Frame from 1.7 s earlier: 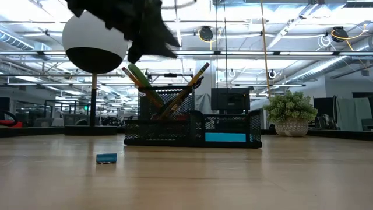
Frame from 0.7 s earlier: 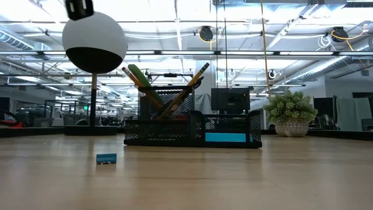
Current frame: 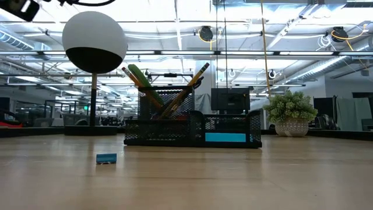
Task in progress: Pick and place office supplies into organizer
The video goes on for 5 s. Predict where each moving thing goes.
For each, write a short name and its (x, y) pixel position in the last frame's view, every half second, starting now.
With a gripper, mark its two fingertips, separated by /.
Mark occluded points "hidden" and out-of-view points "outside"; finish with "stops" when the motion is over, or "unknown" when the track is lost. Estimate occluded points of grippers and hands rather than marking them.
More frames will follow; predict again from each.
robot's left gripper: outside outside (135, 5)/outside outside (127, 36)/(151, 31) (105, 76)/(134, 75) (96, 134)/(129, 131) (93, 157)/(125, 153) (96, 155)/(124, 152) (99, 155)/(125, 153) (96, 155)/(120, 153)

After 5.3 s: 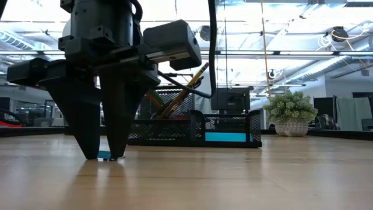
blue binder clip: (107, 155) (107, 155) (107, 155) (105, 155) (103, 154) (110, 153) (118, 151) (127, 136) (140, 103) (143, 73) (154, 72)
robot's left gripper: (90, 160)/(114, 159) (92, 166)/(116, 165) (92, 168)/(117, 167) (93, 167)/(115, 166) (99, 167)/(108, 166) (100, 165)/(110, 165) (108, 158)/(118, 157) (128, 139)/(137, 138) (137, 104)/(146, 101) (139, 72)/(146, 69) (151, 73)/(158, 71)

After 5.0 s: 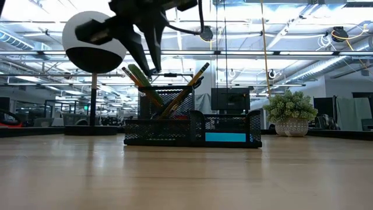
blue binder clip: (154, 72) (154, 82) (155, 92) (155, 97) (155, 96) (155, 96) hidden hidden hidden hidden hidden
robot's left gripper: (151, 73)/(158, 71) (155, 79)/(161, 77) (148, 91)/(153, 90) (153, 98)/(158, 97) (153, 98)/(159, 97) (153, 98)/(159, 97) (152, 98)/(160, 97) (150, 98)/(162, 96) (149, 98)/(161, 95) (174, 74)/(186, 66) outside

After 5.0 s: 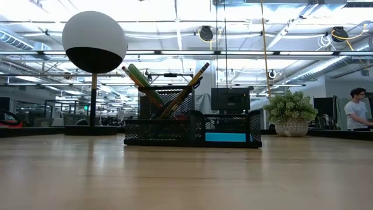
robot's left gripper: outside outside outside outside (105, 12)/(101, 8) (89, 30)/(80, 25) (86, 47)/(77, 43) (89, 58)/(81, 55) stops
robot's right gripper: outside outside outside outside outside outside outside outside outside outside (292, 5)/(288, 15)

